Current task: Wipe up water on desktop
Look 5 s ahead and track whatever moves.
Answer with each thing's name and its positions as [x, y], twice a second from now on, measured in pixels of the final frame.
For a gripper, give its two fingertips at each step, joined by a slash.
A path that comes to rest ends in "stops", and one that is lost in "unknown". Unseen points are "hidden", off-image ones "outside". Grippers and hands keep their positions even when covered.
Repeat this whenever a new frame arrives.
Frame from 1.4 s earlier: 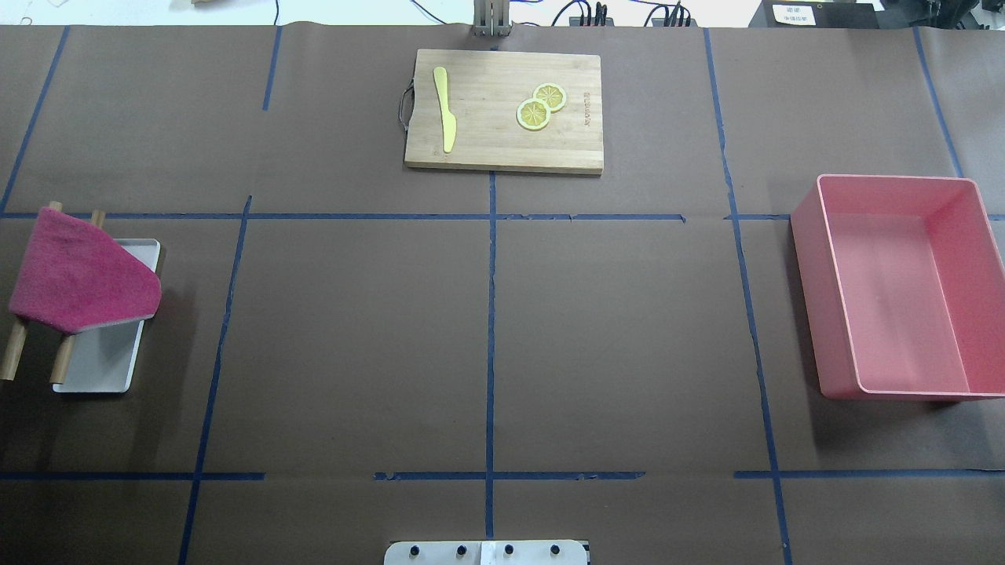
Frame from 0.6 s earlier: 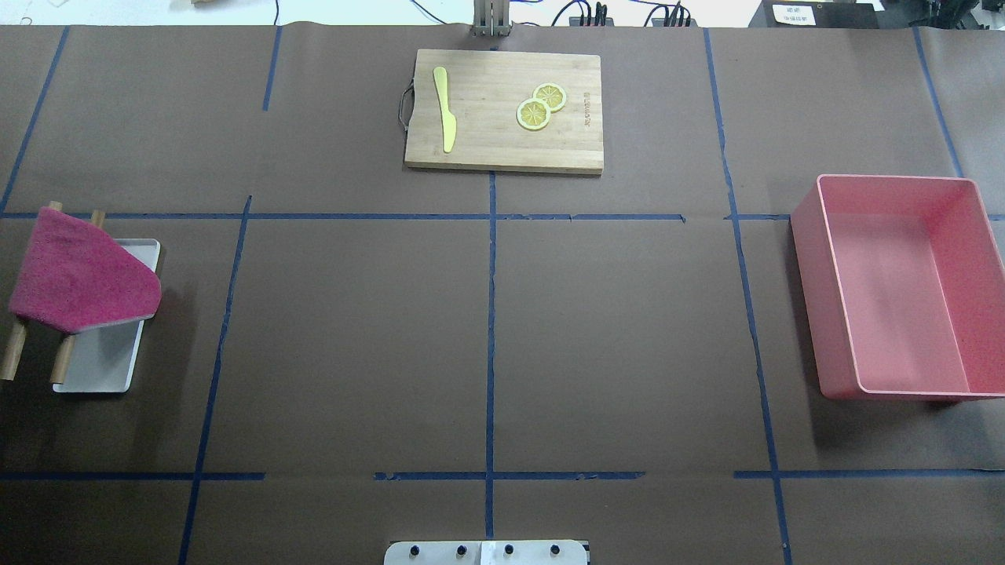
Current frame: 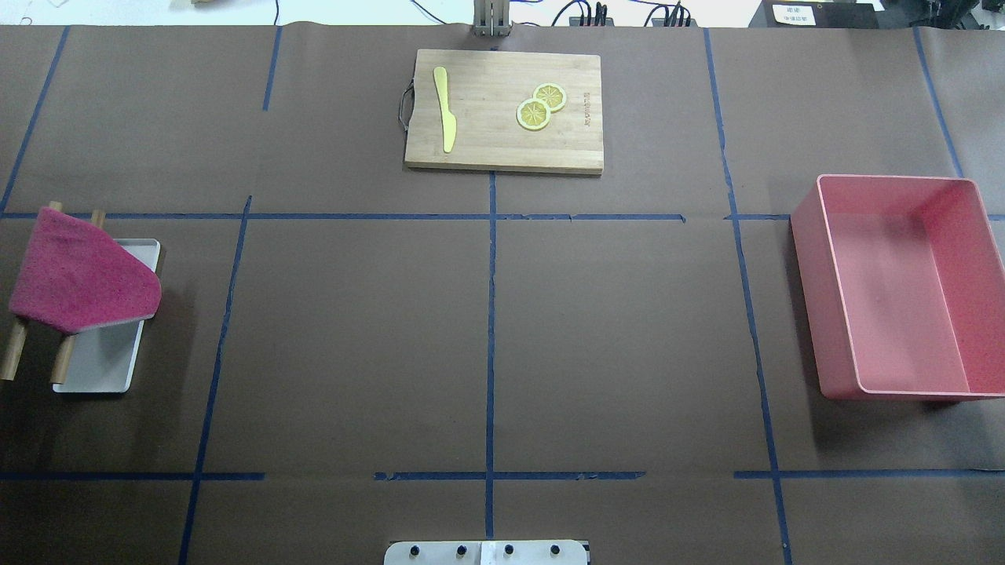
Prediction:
magenta cloth: [80, 275] [80, 275] [80, 275] [80, 274] [79, 274] [79, 273] [86, 260] [99, 245] [217, 217] [304, 229] [363, 235]
robot's left gripper: outside outside outside/[13, 223] outside/[51, 245] [19, 253]/[48, 253] [34, 253]/[36, 253] [37, 247]/[39, 247] [70, 213]/[73, 212] [178, 175]/[180, 173] [292, 194]/[294, 191] [330, 194]/[331, 191]
robot's right gripper: outside outside outside outside outside outside outside outside [896, 218]/[931, 179] [774, 195]/[796, 140] [630, 232]/[644, 162]

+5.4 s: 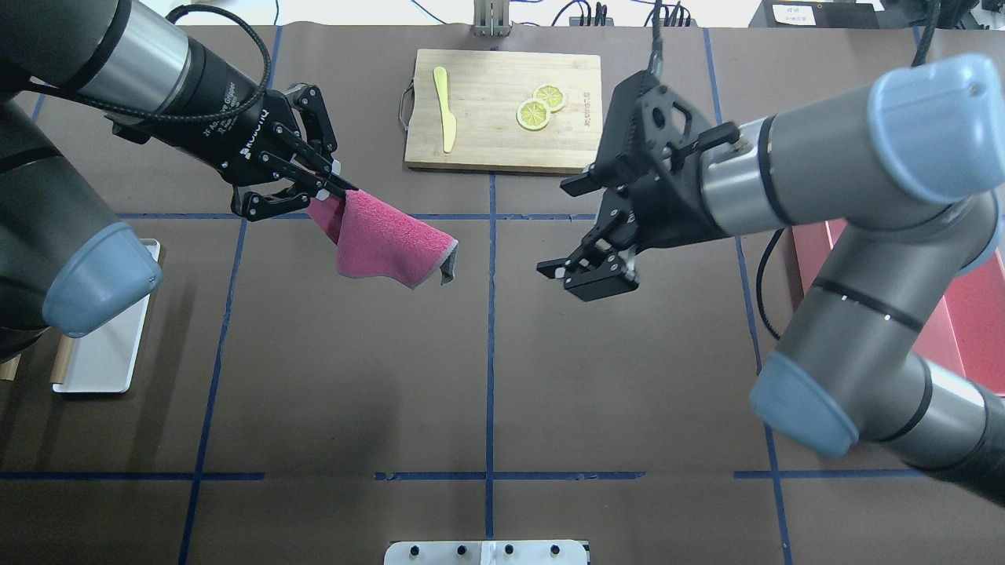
magenta cloth: [385, 240] [417, 236] [439, 251] [453, 270] [460, 290] [468, 309] [512, 299] [558, 289] [596, 283] [611, 295] [608, 309]
robot's left gripper: [349, 197]/[351, 194] [377, 195]/[378, 191] [407, 214]/[408, 210] [414, 222]/[415, 218] [416, 223]/[418, 216] [402, 247]/[426, 189] [353, 263]/[398, 187] [253, 249]/[312, 204] [100, 199]/[169, 200] outside outside
robot's right gripper: [541, 269]/[561, 194] [482, 306]/[510, 229] [473, 316]/[502, 238] [469, 304]/[490, 248] [475, 276]/[477, 273] [478, 274]/[479, 272] [510, 267]/[511, 265] [569, 260]/[570, 259] [610, 260]/[611, 259] [630, 266]/[631, 265] [624, 293]/[626, 293]

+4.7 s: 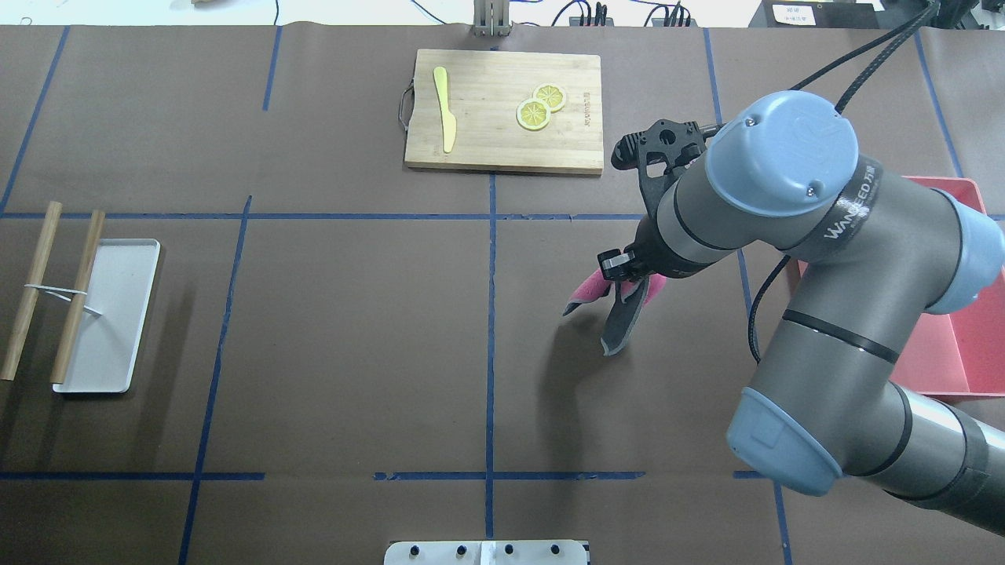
magenta cloth: [617, 300] [600, 317] [582, 335] [534, 346] [548, 338] [575, 330] [583, 328] [592, 325] [594, 308] [685, 275] [819, 255]
robot's right gripper: [630, 275]/[632, 274] [617, 313]/[619, 313] [588, 321]/[590, 321] [497, 324]/[499, 324] [546, 332]/[548, 332] [655, 331]/[657, 331] [701, 325]/[703, 324] [594, 310]/[596, 310] [588, 288]/[590, 288] [701, 241]/[703, 240] [895, 222]/[897, 221]

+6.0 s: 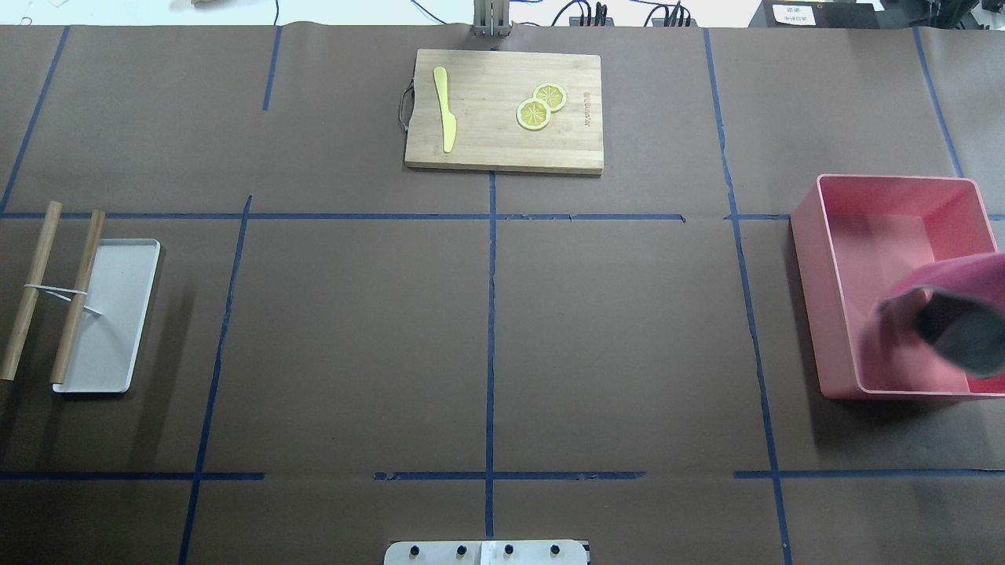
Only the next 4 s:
magenta cloth: [958, 312] [932, 317] [905, 321] [892, 323] stops

